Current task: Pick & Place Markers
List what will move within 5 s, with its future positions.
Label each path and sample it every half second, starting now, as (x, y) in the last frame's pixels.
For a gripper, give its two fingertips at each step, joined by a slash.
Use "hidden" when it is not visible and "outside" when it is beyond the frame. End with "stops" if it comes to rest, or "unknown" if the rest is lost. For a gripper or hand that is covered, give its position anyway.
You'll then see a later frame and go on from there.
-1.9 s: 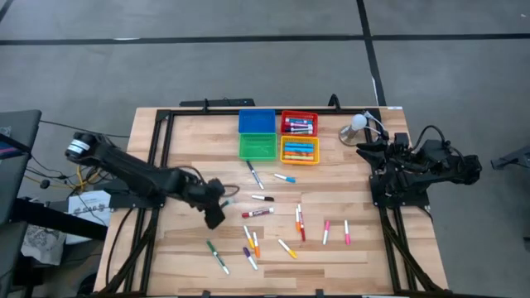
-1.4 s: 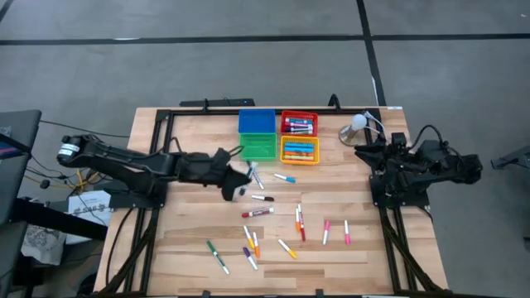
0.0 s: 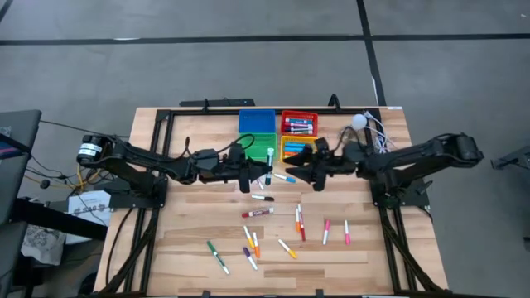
teal dry-erase marker: (269, 166) (269, 166) (269, 166) (269, 166) (269, 165) (272, 162) (283, 148) (290, 129) (294, 122) (297, 124) (297, 126)
robot's left gripper: (272, 166)/(272, 167) (272, 166)/(272, 167) (272, 166)/(272, 168) (271, 164)/(272, 167) (271, 164)/(272, 168) (266, 180)/(268, 187) (241, 178)/(242, 185) (231, 175)/(232, 184) (226, 171)/(226, 182) (225, 171)/(225, 182) (223, 173)/(221, 185)
robot's right gripper: (286, 169)/(283, 160) (266, 165)/(265, 157) (263, 162)/(261, 155) (262, 160)/(262, 158) (262, 160)/(262, 158) (263, 156)/(263, 154) (279, 145)/(280, 143) (291, 125)/(292, 122) stops

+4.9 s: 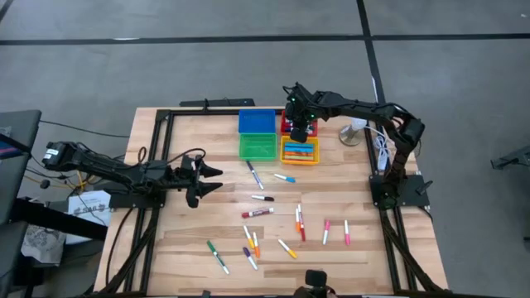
robot's left gripper: (224, 173)/(223, 184) (220, 173)/(218, 185) (216, 174)/(213, 186) (213, 173)/(210, 186) (213, 173)/(210, 186) (213, 174)/(210, 187) (213, 174)/(210, 187) (214, 175)/(211, 187) (214, 174)/(210, 187) (213, 174)/(210, 186) (232, 181)/(229, 195)
robot's right gripper: (294, 124)/(294, 121) (293, 125)/(294, 122) (293, 125)/(293, 122) (293, 125)/(293, 122) (293, 127)/(293, 123) (293, 127)/(295, 122) (292, 124)/(295, 117) (294, 126)/(297, 118) (311, 163)/(311, 154) (328, 168)/(329, 159) (345, 165)/(345, 156)

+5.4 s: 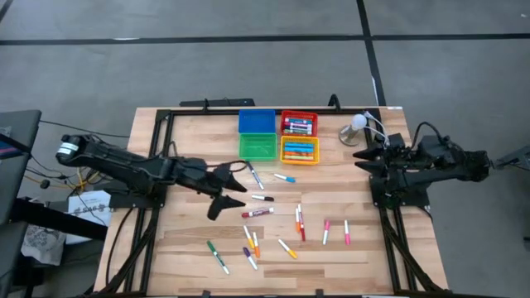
robot's left gripper: (248, 192)/(245, 205) (251, 205)/(252, 216) (248, 207)/(251, 218) (254, 199)/(257, 208) (259, 197)/(263, 209) (260, 200)/(263, 213) (258, 206)/(261, 218) stops
robot's right gripper: (354, 163)/(352, 156) (346, 169)/(345, 162) (340, 169)/(340, 163) stops

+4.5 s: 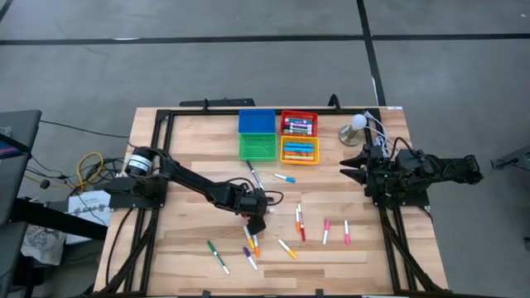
maroon dry-erase marker: (258, 213) (258, 213) (258, 213) (258, 213) (258, 213) (258, 213) (257, 212) (257, 210) (262, 201) (275, 182) (285, 165)
robot's left gripper: (257, 205)/(261, 216) (256, 205)/(261, 216) (257, 206)/(262, 217) (258, 206)/(263, 217) (259, 206)/(264, 217) (259, 205)/(263, 215) (260, 208)/(262, 213) (259, 211)/(260, 214) (266, 199)/(267, 202) (285, 167)/(286, 170) (291, 159)/(291, 162)
robot's right gripper: (340, 171)/(340, 164) (340, 171)/(340, 164) (340, 171)/(340, 164) (340, 171)/(340, 164) (340, 170)/(340, 164) (340, 171)/(340, 164) (340, 171)/(340, 164) (340, 170)/(340, 164) (341, 168)/(340, 161) (345, 162)/(343, 156) (328, 166)/(327, 158)

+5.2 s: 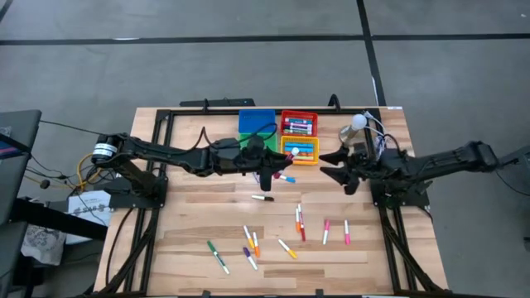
maroon dry-erase marker: (287, 163) (287, 162) (287, 161) (287, 161) (287, 161) (288, 159) (292, 149) (300, 130) (310, 113) (303, 113) (299, 119)
robot's left gripper: (291, 158)/(292, 161) (292, 156)/(292, 159) (292, 156)/(292, 159) (292, 155)/(293, 158) (292, 155)/(293, 159) (289, 151)/(292, 163) (263, 146)/(267, 159) (243, 156)/(245, 168) (231, 160)/(232, 172) (224, 163)/(225, 175) (218, 164)/(218, 175)
robot's right gripper: (320, 168)/(319, 157) (295, 176)/(295, 163) (282, 175)/(280, 162) (277, 169)/(277, 158) (277, 164)/(277, 162) (277, 166)/(277, 163) (284, 153)/(284, 151) (295, 132)/(296, 129) (309, 111)/(310, 108) (300, 117)/(301, 114) (298, 121)/(299, 118)

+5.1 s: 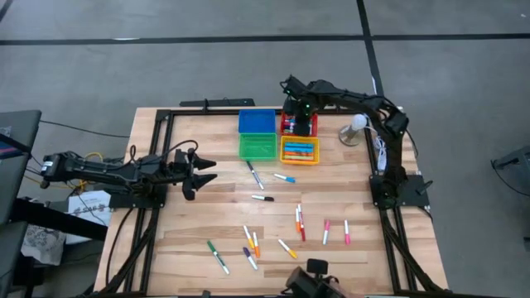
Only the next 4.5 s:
robot's right gripper: (299, 122)/(299, 119) (302, 125)/(302, 122) (301, 128)/(302, 125) (301, 129)/(302, 125) (301, 123)/(301, 117) (293, 119)/(294, 113) (288, 123)/(289, 117) (310, 157)/(309, 150) (326, 194)/(326, 187) (339, 211)/(343, 206)

